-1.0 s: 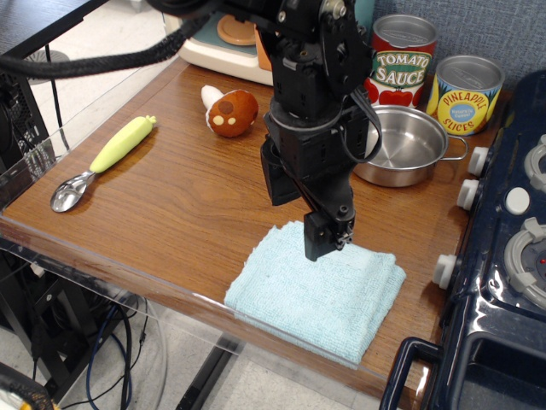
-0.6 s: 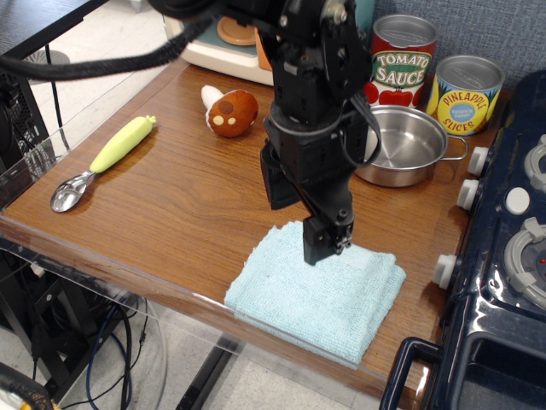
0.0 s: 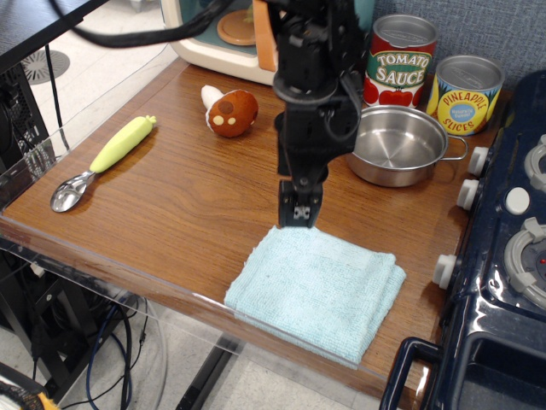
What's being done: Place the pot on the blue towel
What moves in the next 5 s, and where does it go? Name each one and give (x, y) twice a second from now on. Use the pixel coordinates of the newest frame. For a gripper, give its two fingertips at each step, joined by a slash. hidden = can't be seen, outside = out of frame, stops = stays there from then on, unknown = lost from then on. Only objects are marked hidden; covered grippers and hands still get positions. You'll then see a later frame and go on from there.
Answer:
silver metal pot: (396, 146) (396, 146) (396, 146) (396, 145) (396, 145) (398, 147) (400, 149) (388, 195) (321, 266) (322, 270) (321, 272)
black robot gripper: (298, 226)/(307, 173) (329, 190)/(349, 147) (343, 189)/(359, 154) (358, 189)/(370, 161) (373, 189)/(381, 168) (374, 192)/(382, 173) (375, 196)/(383, 177) (362, 249)/(370, 228) (293, 321)/(302, 301) (295, 330)/(306, 305) (293, 341)/(320, 290)

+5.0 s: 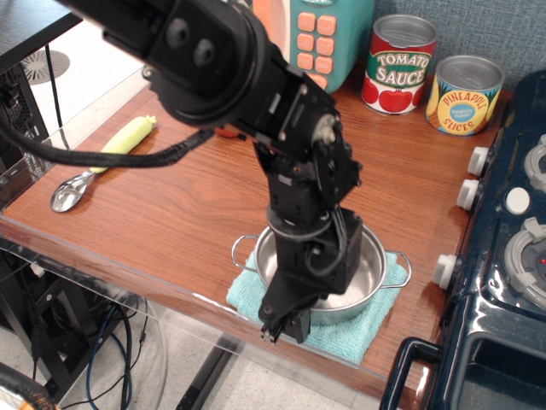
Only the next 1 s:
black robot gripper: (293, 341)/(320, 290) (281, 319)/(319, 265) (277, 313)/(319, 260)

